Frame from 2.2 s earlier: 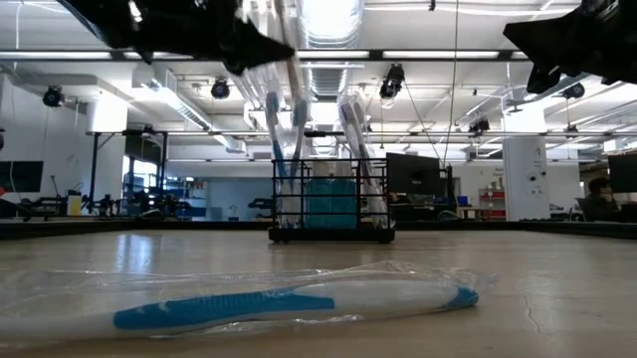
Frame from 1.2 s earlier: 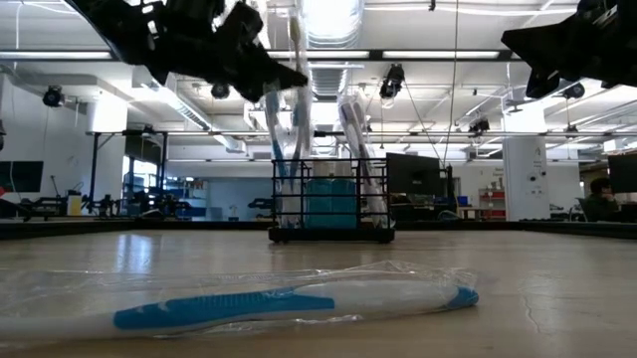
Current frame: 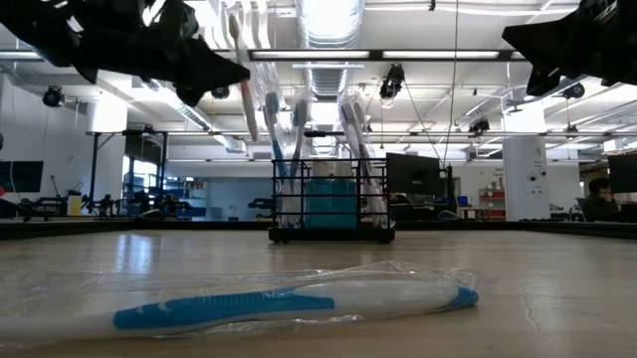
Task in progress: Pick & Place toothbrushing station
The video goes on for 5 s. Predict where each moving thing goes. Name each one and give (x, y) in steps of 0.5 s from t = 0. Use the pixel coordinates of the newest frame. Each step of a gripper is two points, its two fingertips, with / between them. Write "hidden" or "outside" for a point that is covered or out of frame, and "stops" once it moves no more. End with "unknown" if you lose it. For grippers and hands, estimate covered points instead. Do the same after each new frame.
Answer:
wrapped pink and white toothbrush: (244, 78) (273, 96) (284, 120) (287, 139) (287, 145) (287, 147) (287, 151) (288, 156) stops
robot's left gripper: (241, 69)/(241, 68) (272, 87)/(272, 86) (285, 111)/(285, 110) (289, 126)/(289, 124) (286, 105)/(285, 98) (285, 104)/(284, 102) (285, 108)/(285, 108) (289, 125)/(289, 125) (288, 129)/(287, 127) (294, 109)/(291, 102) (249, 53)/(243, 43)

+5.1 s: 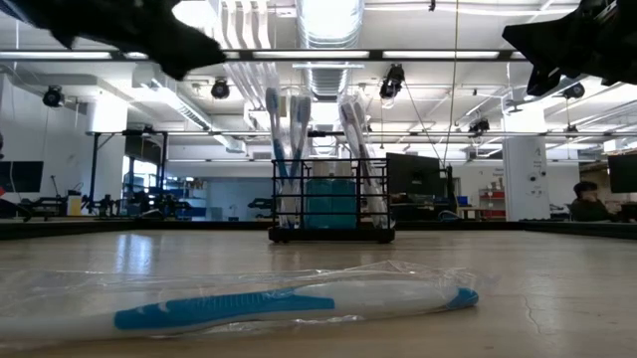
wrapped blue and white toothbrush: (227, 307) (227, 307) (227, 307) (227, 307) (227, 307) (227, 307) (227, 307) (227, 307) (234, 298) (276, 123) (337, 13)
robot's left gripper: (228, 51)/(222, 41) (172, 49)/(172, 49) (172, 93)/(172, 93) (172, 92)/(172, 92) (176, 69)/(176, 69) (175, 79)/(174, 78) (170, 76)/(169, 75) (170, 76)/(169, 75) (170, 76)/(169, 75) (170, 76)/(169, 75) (169, 69)/(169, 69)
robot's right gripper: (504, 32)/(504, 32) (504, 32)/(504, 32) (497, 49)/(497, 49) (469, 79)/(469, 79) (387, 53)/(386, 60) outside/(303, 8) (318, 80)/(307, 133) (361, 288)/(340, 272) (396, 332)/(382, 319) (330, 135)/(330, 136) outside

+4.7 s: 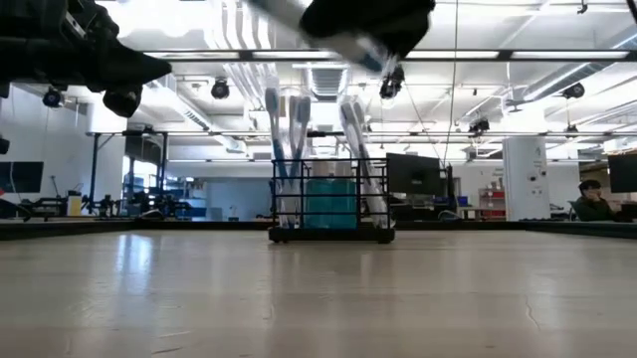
wrapped blue and white toothbrush: (295, 17) (365, 10) (350, 14) (329, 19) (307, 22) (299, 15) (292, 14) (261, 19) (229, 25) (211, 36) (245, 75)
robot's left gripper: (170, 77)/(169, 75) (168, 58)/(168, 57) (173, 57)/(170, 53) (196, 52)/(180, 31) (241, 29)/(230, 6) (287, 6)/outside outside outside outside (203, 8)/(201, 6) (246, 58)/(245, 57)
robot's right gripper: (303, 40)/(303, 42) (354, 4)/(353, 5) (344, 16)/(343, 17) (327, 38)/(327, 38) (310, 45)/(311, 46) (300, 34)/(300, 35) (299, 33)/(299, 33) (299, 32)/(299, 33) outside/(319, 14) outside (429, 25)/(429, 25)

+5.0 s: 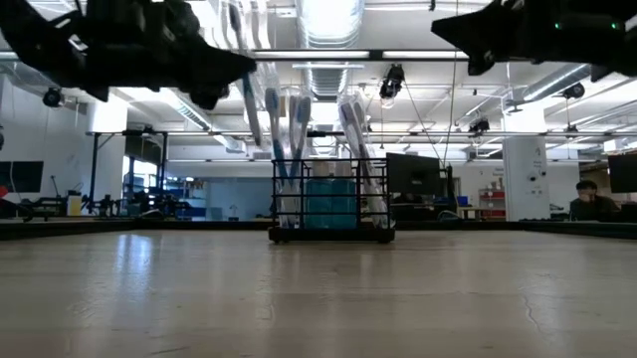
wrapped blue and white toothbrush: (245, 75) (281, 98) (284, 110) (286, 135) (284, 143) (280, 148) stops
robot's left gripper: (246, 58)/(245, 57) (284, 83)/(283, 82) (289, 102)/(289, 101) (292, 126)/(292, 126) (293, 128)/(292, 128) (288, 134)/(287, 133) (286, 102)/(282, 96) (283, 99)/(280, 95) (281, 108)/(281, 108) (276, 99)/(272, 95) (265, 65)/(250, 47)
robot's right gripper: (429, 25)/(429, 25) (434, 38)/(434, 38) (435, 36)/(435, 36) (434, 35)/(434, 35) (434, 36)/(434, 36) (434, 37)/(434, 37) (434, 37)/(434, 37) (434, 32)/(434, 32) (433, 30)/(433, 30) (433, 34)/(433, 34) (432, 38)/(432, 38)

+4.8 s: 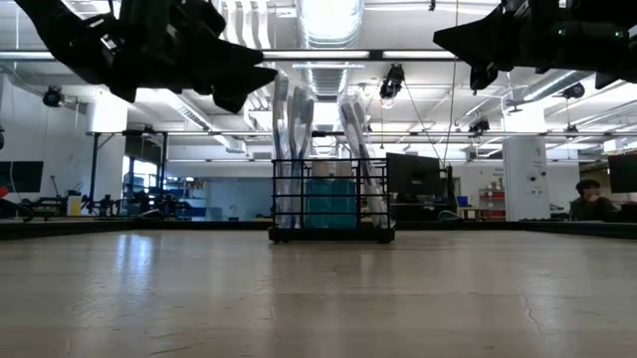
robot's left gripper: (273, 70)/(261, 57) (240, 44)/(220, 28) (194, 45)/(190, 42) (190, 72)/(190, 72) (178, 63)/(178, 63) (171, 73)/(171, 73) (166, 94)/(166, 94) (166, 91)/(166, 91) (157, 77)/(157, 77) (153, 76)/(153, 75) (157, 89)/(157, 89)
robot's right gripper: (432, 37)/(432, 37) (434, 36)/(434, 36) (429, 46)/(429, 46) (411, 65)/(411, 65) (450, 68)/(450, 68) (472, 78)/(472, 78) (482, 89)/(482, 89) (479, 103)/(479, 103) (486, 78)/(486, 78) (505, 55)/(505, 55) (496, 85)/(496, 85)

